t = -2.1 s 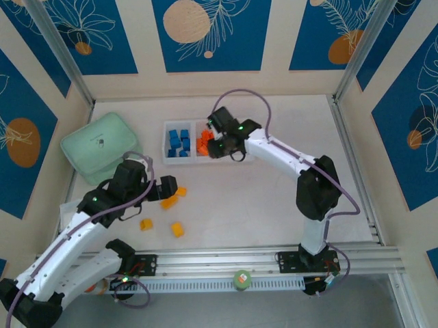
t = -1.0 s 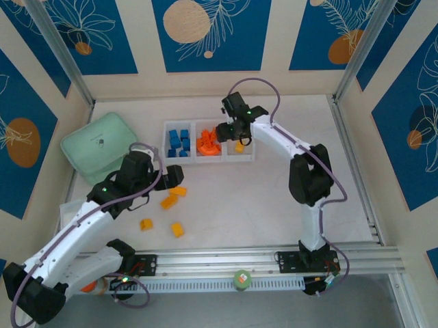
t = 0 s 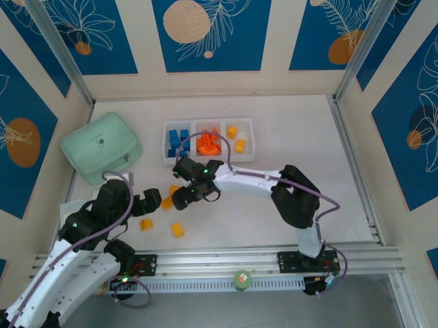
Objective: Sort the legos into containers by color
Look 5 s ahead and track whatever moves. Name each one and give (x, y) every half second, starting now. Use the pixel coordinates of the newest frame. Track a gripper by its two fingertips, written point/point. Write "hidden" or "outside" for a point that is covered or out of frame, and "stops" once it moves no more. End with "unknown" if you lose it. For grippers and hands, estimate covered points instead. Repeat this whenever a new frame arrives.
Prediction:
long yellow lego brick: (169, 202) hidden hidden hidden hidden hidden hidden (233, 146) stops
robot's left gripper: (132, 200)/(156, 194) (125, 201)/(149, 193) (123, 201)/(147, 192) (122, 200)/(146, 190) (124, 198)/(148, 188) (139, 189)/(162, 180) (148, 184)/(170, 176) (146, 184)/(169, 176) (136, 193)/(159, 185) (127, 201)/(151, 192) (125, 201)/(149, 191)
robot's right gripper: (181, 203)/(198, 192) (165, 206)/(182, 195) (164, 209)/(180, 197) (166, 206)/(178, 197) (174, 203)/(185, 194) (214, 158)/(228, 155) (231, 139)/(247, 137) (227, 142)/(244, 138) (197, 175)/(213, 165) (181, 198)/(195, 185) (177, 190)/(189, 178)

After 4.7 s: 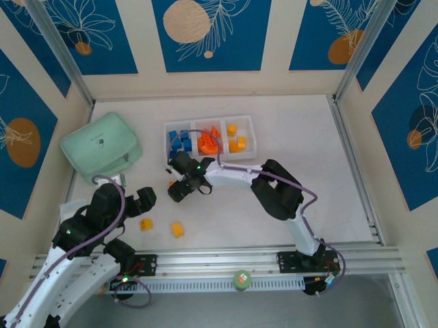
long yellow lego brick: (177, 186) hidden hidden hidden (205, 159) hidden hidden hidden (244, 137) stops
robot's left gripper: (127, 201)/(150, 192) (125, 200)/(149, 191) (126, 200)/(150, 191) (131, 197)/(155, 188) (145, 189)/(169, 181) (152, 184)/(175, 177) (151, 183)/(174, 175) (142, 191)/(165, 183) (131, 202)/(155, 193) (127, 206)/(151, 196) (127, 205)/(151, 196)
robot's right gripper: (177, 194)/(191, 181) (176, 189)/(186, 178) (179, 186)/(185, 180) (186, 185)/(191, 180) (227, 148)/(234, 146) (244, 131)/(251, 130) (237, 134)/(252, 132) (204, 173)/(221, 166) (179, 218)/(197, 208) (172, 232)/(188, 222) (177, 229)/(184, 224)

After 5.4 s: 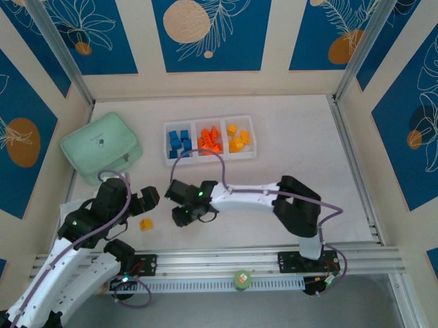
rounded yellow lego brick: (146, 224) (146, 224) (146, 224) (146, 224) (146, 224) (146, 224) (146, 224) (161, 197) (175, 169) (213, 143) (236, 135)
robot's left gripper: (130, 203)/(154, 193) (143, 192)/(166, 183) (149, 186)/(171, 177) (146, 186)/(168, 177) (134, 195)/(158, 186) (119, 198)/(144, 188) (110, 201)/(135, 189) (105, 203)/(130, 189) (108, 199)/(133, 186) (130, 181)/(154, 170) (137, 172)/(160, 162)
robot's right gripper: (181, 218)/(187, 214) (219, 157)/(226, 156) (233, 131)/(243, 130) (225, 138)/(240, 135) (189, 183)/(203, 173) (166, 221)/(173, 205) (151, 230)/(152, 212) (146, 229)/(145, 218) (153, 206)/(154, 200) (222, 133)/(227, 130) (235, 128)/(255, 124)

